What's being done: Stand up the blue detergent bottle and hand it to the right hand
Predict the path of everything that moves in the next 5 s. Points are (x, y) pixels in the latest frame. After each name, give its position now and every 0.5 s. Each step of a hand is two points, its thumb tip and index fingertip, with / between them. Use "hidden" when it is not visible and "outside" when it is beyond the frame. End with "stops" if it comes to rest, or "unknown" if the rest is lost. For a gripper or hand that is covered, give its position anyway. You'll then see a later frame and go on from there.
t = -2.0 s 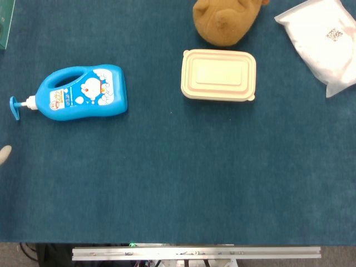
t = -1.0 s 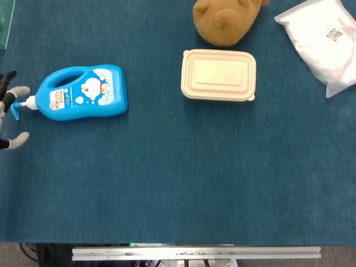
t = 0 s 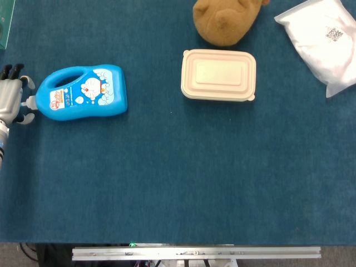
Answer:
blue detergent bottle: (81, 94) (81, 94) (88, 96) (100, 97) (110, 99) (115, 102) (107, 105) (89, 104) (77, 103) (74, 102) (72, 101)
left robot hand: (33, 115)/(33, 88) (34, 111)/(33, 93) (42, 109)/(41, 95) (49, 103)/(50, 89) (54, 98)/(58, 84) (62, 95)/(69, 84) (67, 92)/(74, 82) (68, 90)/(76, 78) (60, 83)/(69, 71) (50, 80)/(67, 49) (40, 78)/(67, 26)

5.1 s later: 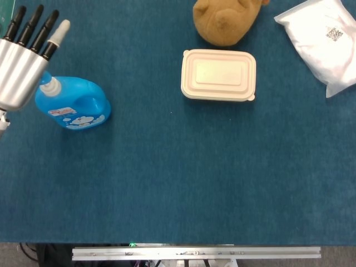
blue detergent bottle: (71, 101) (72, 103) (71, 102) (71, 102) (71, 102) (71, 102) (71, 102) (71, 103) (70, 102) (86, 101) (107, 102)
left robot hand: (38, 78)/(67, 22) (14, 77)/(38, 18) (1, 81)/(13, 25) (4, 101)/(4, 48) (17, 124)/(12, 71) (37, 132)/(32, 82) (60, 129)/(53, 84) (71, 127)/(63, 87) (72, 121)/(64, 86) (86, 122)/(80, 84) (107, 123)/(100, 83)
right robot hand: outside outside outside outside outside outside outside outside outside (347, 132)/(355, 92) (314, 126)/(318, 86)

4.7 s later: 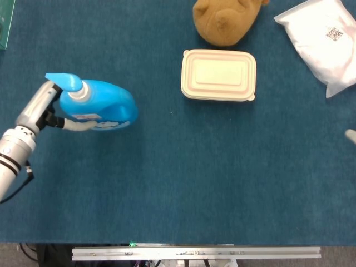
blue detergent bottle: (96, 102) (114, 102) (131, 102) (141, 104) (148, 105) (153, 106) (158, 108) (162, 109) (165, 108) (172, 105) (179, 103)
left robot hand: (96, 123)/(89, 84) (115, 123)/(107, 83) (132, 124)/(122, 82) (142, 127)/(134, 84) (148, 128)/(141, 85) (152, 129)/(146, 86) (157, 131)/(150, 88) (160, 132)/(153, 87) (160, 131)/(152, 85) (154, 134)/(148, 79) (134, 132)/(126, 72)
right robot hand: (347, 132)/(355, 92) (293, 121)/(293, 83) (242, 114)/(236, 79) (204, 114)/(196, 82) (184, 115)/(177, 83) (177, 113)/(169, 84) (175, 110)/(167, 85) (176, 107)/(168, 84) (177, 101)/(169, 80) (181, 99)/(171, 80) (186, 98)/(176, 80)

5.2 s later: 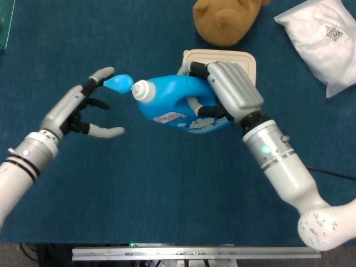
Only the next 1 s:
blue detergent bottle: (180, 102) (195, 98) (209, 100)
left robot hand: (123, 130)/(113, 70) (94, 121)/(78, 60) (82, 118)/(64, 57)
right robot hand: (189, 97)/(178, 79) (209, 94)/(201, 71) (226, 98)/(219, 74)

